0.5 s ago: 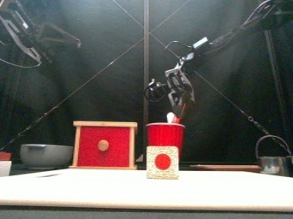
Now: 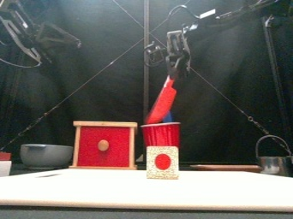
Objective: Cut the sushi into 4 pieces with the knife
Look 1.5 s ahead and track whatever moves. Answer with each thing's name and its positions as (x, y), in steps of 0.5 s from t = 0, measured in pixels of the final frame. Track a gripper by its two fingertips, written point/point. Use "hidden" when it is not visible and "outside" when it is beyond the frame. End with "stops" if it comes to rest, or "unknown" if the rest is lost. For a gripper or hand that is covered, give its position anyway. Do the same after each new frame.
red plastic knife: (163, 101) (158, 63) (149, 60) (142, 63)
left gripper: (80, 43)/(77, 45) (76, 34)/(83, 51) (93, 37)/(97, 53) (106, 53)/(101, 67)
right gripper: (171, 78)/(174, 79) (177, 43)/(180, 45) (177, 48)/(178, 52) (175, 52)/(176, 56)

